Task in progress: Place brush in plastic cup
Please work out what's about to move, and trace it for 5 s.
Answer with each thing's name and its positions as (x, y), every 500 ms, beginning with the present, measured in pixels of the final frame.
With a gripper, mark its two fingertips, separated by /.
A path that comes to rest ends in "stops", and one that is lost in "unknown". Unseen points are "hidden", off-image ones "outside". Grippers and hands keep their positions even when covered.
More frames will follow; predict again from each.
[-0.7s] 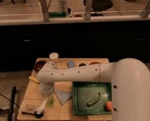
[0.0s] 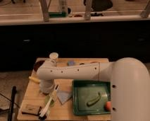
robot's right gripper: (54, 102)/(37, 97) (55, 100)/(38, 95) (55, 99)/(37, 94) stops

